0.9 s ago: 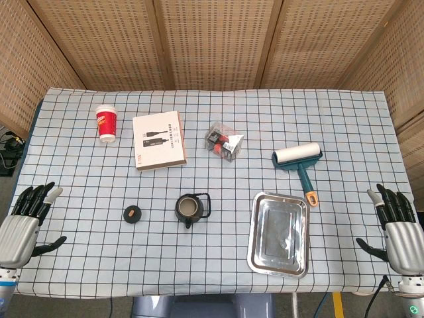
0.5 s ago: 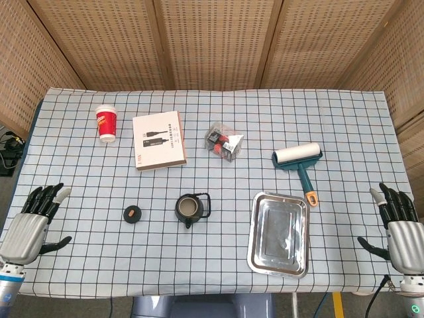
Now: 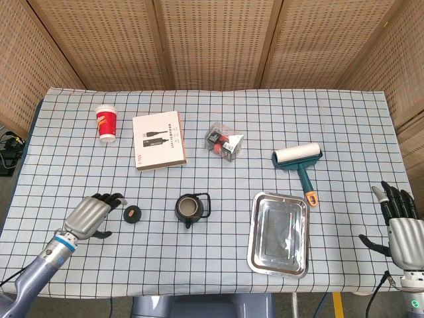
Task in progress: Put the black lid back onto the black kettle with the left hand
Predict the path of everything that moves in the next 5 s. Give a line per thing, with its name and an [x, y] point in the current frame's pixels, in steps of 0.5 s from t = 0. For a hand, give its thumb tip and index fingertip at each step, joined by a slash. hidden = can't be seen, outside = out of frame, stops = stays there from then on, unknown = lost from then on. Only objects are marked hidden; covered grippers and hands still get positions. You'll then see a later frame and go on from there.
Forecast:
black round kettle lid: [132, 214] [132, 214] [132, 214] [130, 211] [148, 205] [172, 204] [186, 206] stops
left robot hand: [111, 233]/[126, 203] [123, 227]/[138, 202] [128, 226]/[141, 204] [128, 221]/[140, 202] [146, 216]/[158, 196] [170, 215]/[182, 196] [184, 215]/[195, 196] [180, 212]/[201, 179] [176, 216]/[195, 191] [181, 219]/[193, 205] [183, 218]/[195, 204]
right robot hand: [360, 236]/[372, 187] [360, 235]/[373, 187] [361, 235]/[375, 186] [362, 235]/[376, 186] [363, 234]/[378, 185] [366, 233]/[382, 184] [369, 231]/[386, 183] stops

